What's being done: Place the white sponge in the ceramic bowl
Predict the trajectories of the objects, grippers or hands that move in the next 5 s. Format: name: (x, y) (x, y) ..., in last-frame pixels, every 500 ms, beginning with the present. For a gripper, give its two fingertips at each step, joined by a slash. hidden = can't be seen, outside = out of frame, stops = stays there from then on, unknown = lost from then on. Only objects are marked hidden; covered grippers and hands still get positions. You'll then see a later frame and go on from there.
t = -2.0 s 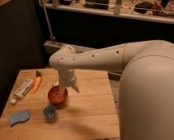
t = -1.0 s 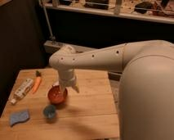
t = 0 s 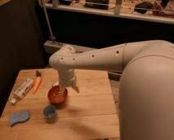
robot's right gripper: (61, 92)/(78, 90) (60, 89)/(77, 87) (47, 84)/(63, 75) (36, 95)/(47, 79) (32, 100)/(40, 82) (31, 99)/(40, 81) (22, 100)/(27, 82) (17, 107)/(17, 89) (16, 109)/(13, 92) (19, 107)/(16, 92) (17, 111)/(14, 95)

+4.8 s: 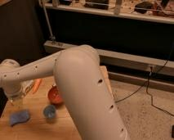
blue-grey wavy sponge: (20, 117) (20, 117) (20, 117) (20, 117) (20, 117) (20, 117) (20, 117) (20, 118) (18, 108) (30, 103) (41, 98)
robot's right gripper: (18, 109)/(15, 94) (15, 114)/(12, 99) (15, 120)/(11, 105) (16, 125)/(12, 110) (17, 126)/(14, 111) (18, 126)/(15, 112) (19, 124)/(17, 110) (19, 121)/(18, 114) (17, 106)/(17, 104) (28, 93)/(28, 92) (44, 91)/(44, 90)

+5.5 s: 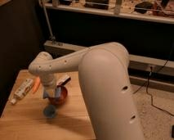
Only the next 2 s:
blue-grey wavy sponge: (52, 93) (54, 92) (57, 92) (57, 94) (58, 94)
robot's right gripper: (52, 91)/(53, 89) (55, 97)/(58, 83) (54, 99)/(58, 82) (53, 101)/(57, 84) (55, 95)/(59, 78)

